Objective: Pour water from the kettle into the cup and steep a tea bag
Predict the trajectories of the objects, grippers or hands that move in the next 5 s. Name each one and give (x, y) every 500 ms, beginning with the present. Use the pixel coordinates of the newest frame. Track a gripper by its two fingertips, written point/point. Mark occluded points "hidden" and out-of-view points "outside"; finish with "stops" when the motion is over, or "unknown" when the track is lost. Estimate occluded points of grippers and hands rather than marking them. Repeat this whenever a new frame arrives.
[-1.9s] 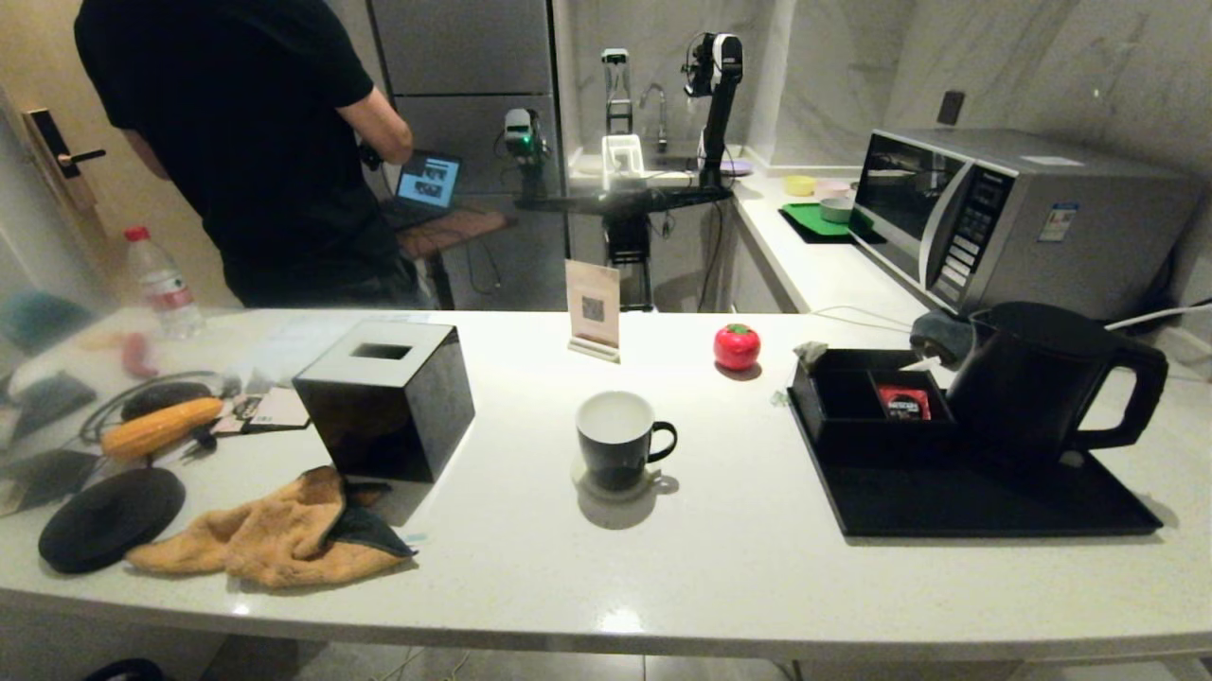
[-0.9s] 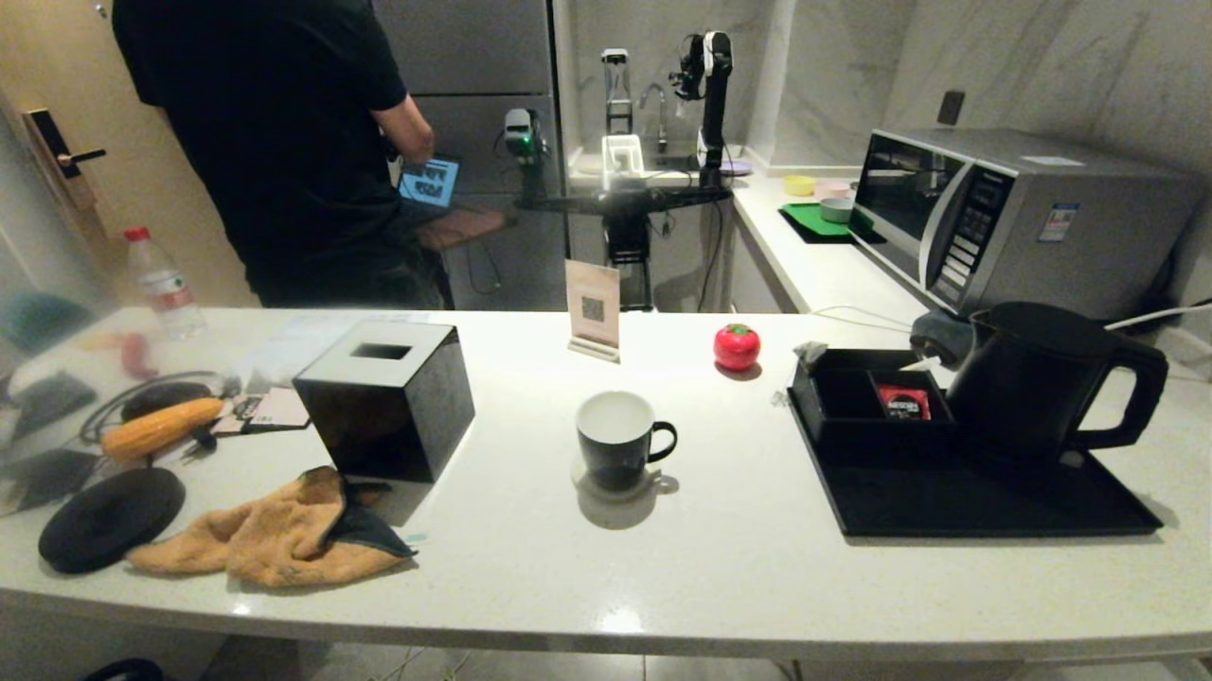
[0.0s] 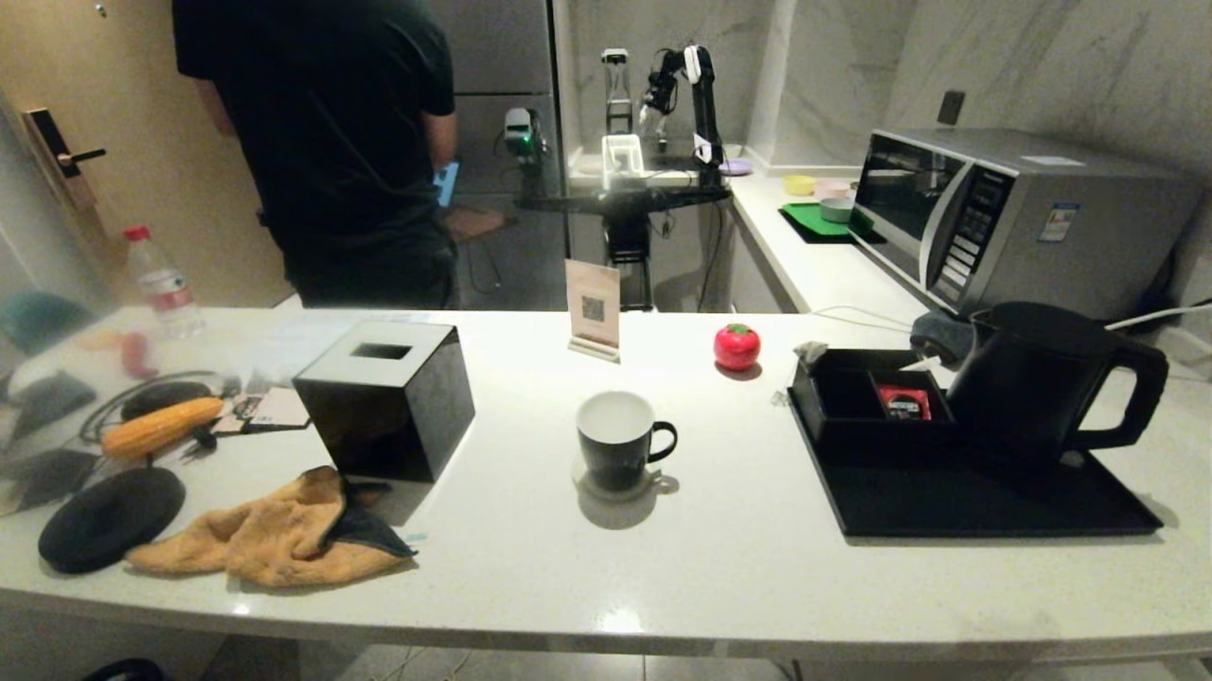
robot's right gripper: outside outside outside outside (1165, 446)/outside (1130, 439)/outside (1121, 408)/outside (1109, 405)/(1210, 422) (1085, 399)/(1183, 414) (1087, 392)/(1186, 407) (1097, 376)/(1199, 392)

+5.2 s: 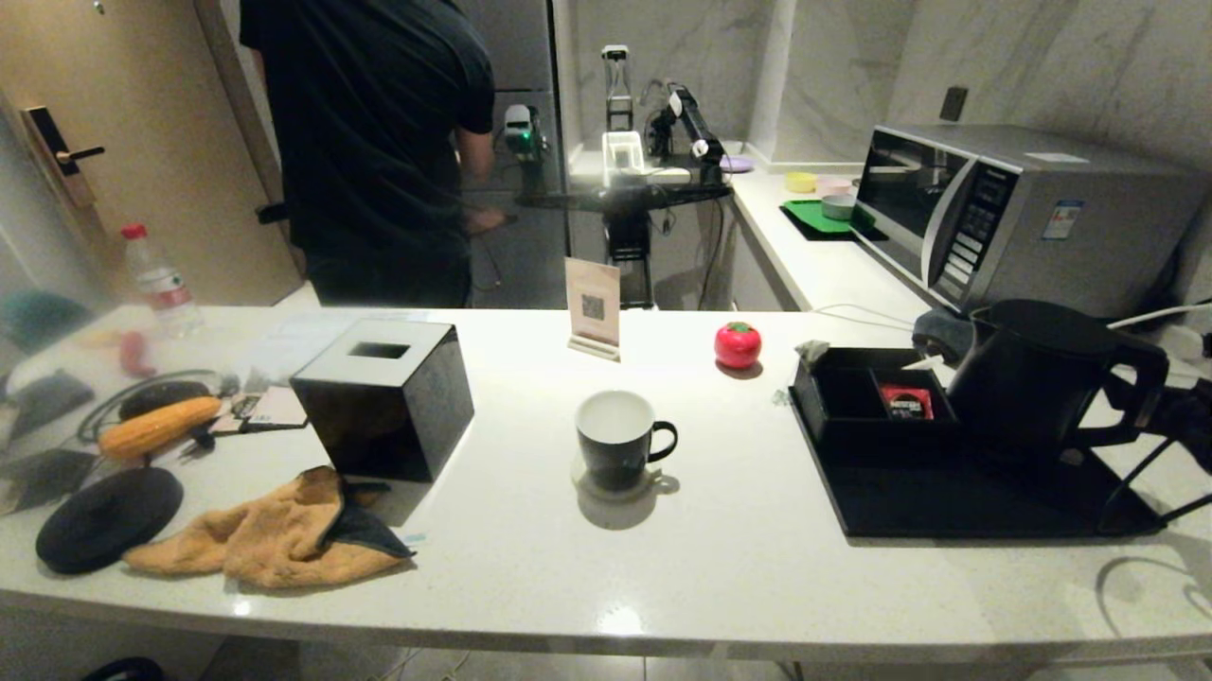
black electric kettle: (1045, 382) (1045, 382) (1045, 382) (1045, 382) (1055, 385) (1059, 389) (1062, 392) (1073, 393) (1094, 394) (1110, 394) (1106, 385)
robot's right gripper: (1098, 372)/(1200, 388) (1100, 364)/(1204, 378) (1101, 361)/(1205, 374) (1106, 361)/(1193, 372) (1131, 364)/(1156, 367) (1130, 362)/(1156, 365) (1137, 356)/(1163, 359) (1152, 350)/(1179, 354) (1187, 346)/outside outside outside

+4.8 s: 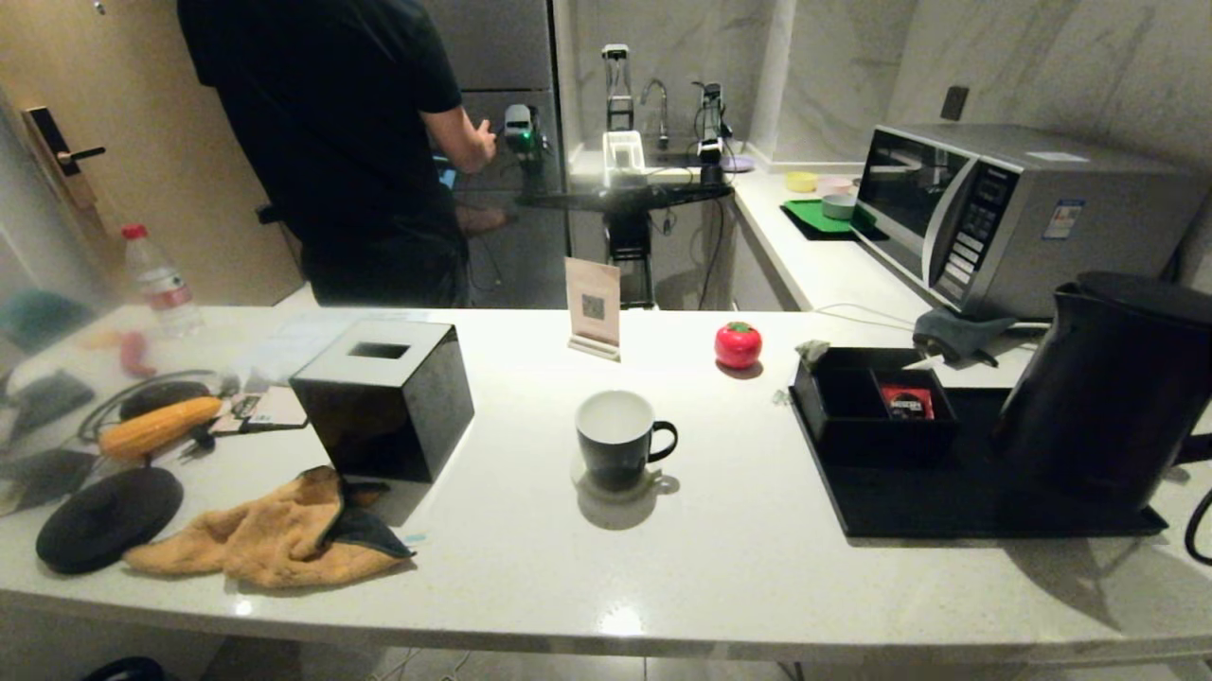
black electric kettle: (1115, 392) (1090, 376) (1017, 365) (959, 379) (905, 387) (864, 380) (822, 374) (783, 374) (769, 383) (759, 390) (752, 392)
robot's right gripper: outside (1202, 311)/outside (1110, 285)/(1139, 285) (1054, 290)/(1084, 289) (991, 296)/(1021, 294) (925, 278)/(953, 275) (893, 280)/(920, 274) (854, 281)/(880, 273) (832, 289)/(857, 281) (823, 297)/(848, 287) (807, 292)/(831, 280)

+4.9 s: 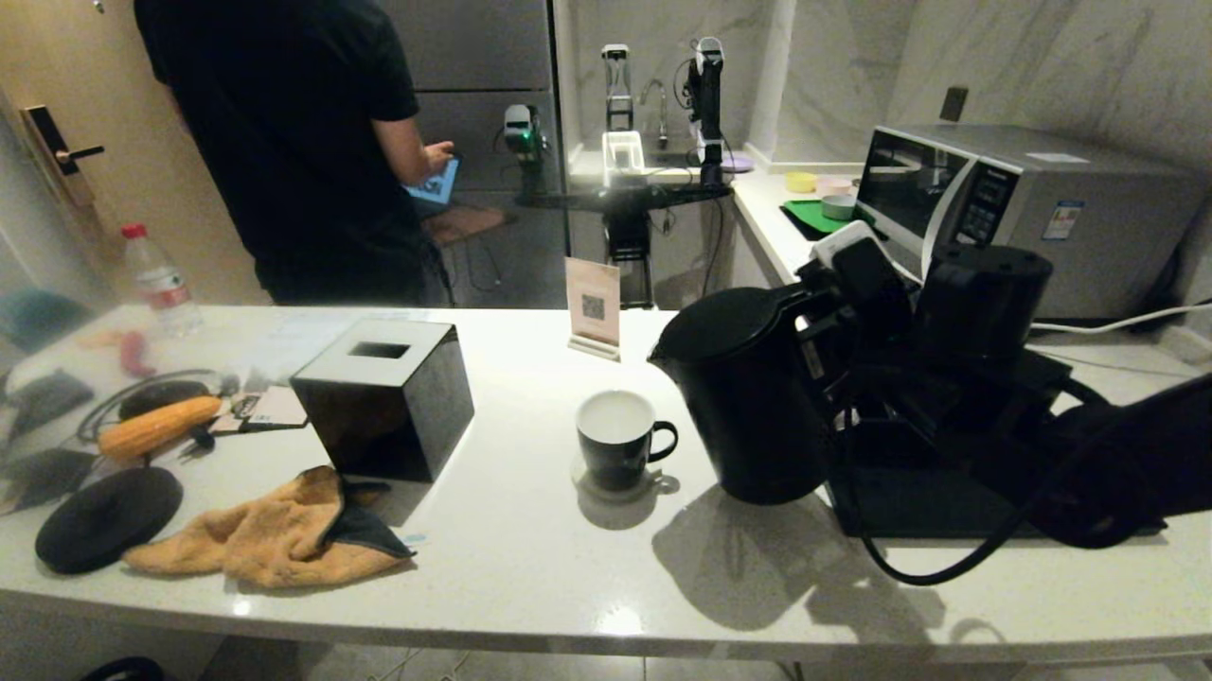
black electric kettle: (752, 392) (750, 393) (745, 392) (736, 395) (734, 403) (737, 403) (741, 397) (742, 391) (742, 386) (736, 385) (724, 387)
robot's right gripper: (808, 294)/(832, 282) (802, 295)/(825, 283) (793, 291)/(815, 278) (774, 292)/(795, 277) (764, 300)/(784, 285) (764, 305)/(781, 289) (764, 293)/(782, 275) (764, 283)/(782, 265) (764, 280)/(782, 262) (763, 284)/(781, 266) (752, 283)/(771, 266)

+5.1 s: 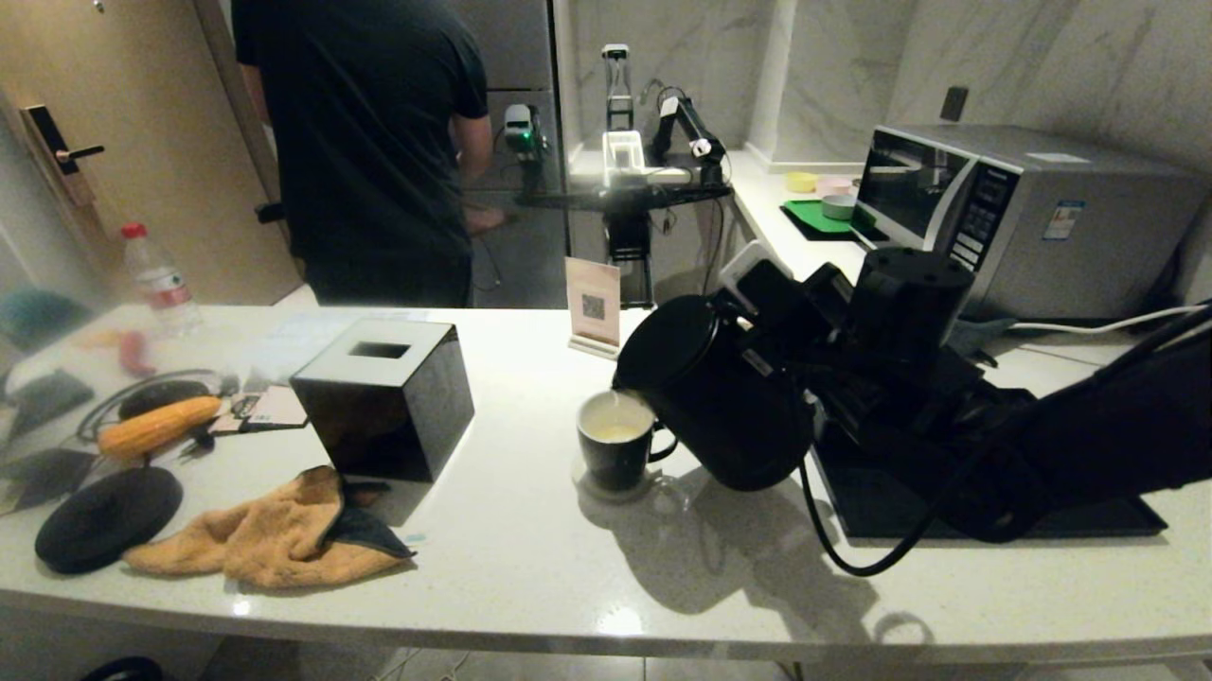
black electric kettle: (722, 388) (712, 380) (718, 369) (767, 345) (916, 323) (1052, 308) (1107, 325) (1102, 359) (1094, 379) (1090, 387) (1081, 392)
robot's right gripper: (751, 283)/(771, 266) (754, 276)/(775, 261) (767, 266)/(790, 254) (837, 248)/(863, 239) (999, 247)/(1031, 244) (1209, 243)/outside outside outside outside (1208, 354)/outside (1192, 370)/outside

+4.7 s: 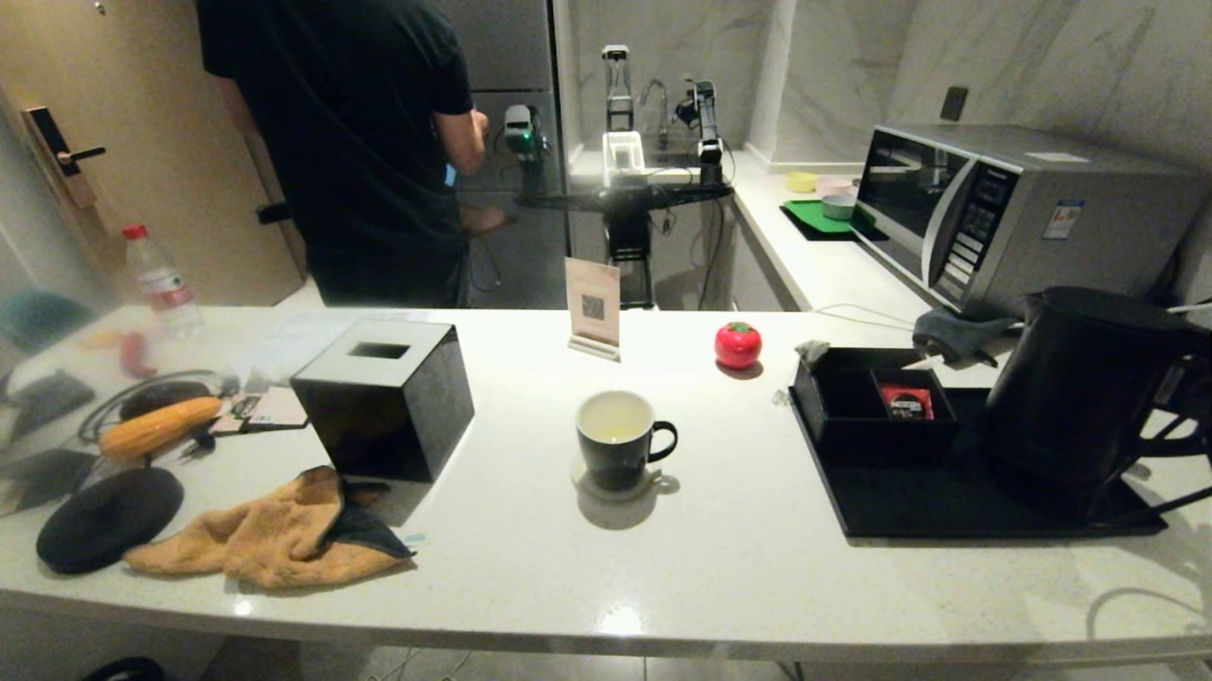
black electric kettle: (1089, 390) (1078, 394) (1066, 396) (1052, 391) stops
robot's right gripper: (1204, 359)/outside (1186, 375)/outside (1172, 373)/(1203, 380) (1138, 369)/(1168, 376) (1134, 379)/(1164, 386) (1134, 382)/(1163, 388) (1110, 386)/(1189, 404) (1102, 391)/(1205, 414) (1113, 407)/outside (1140, 438)/outside (1200, 478)/outside

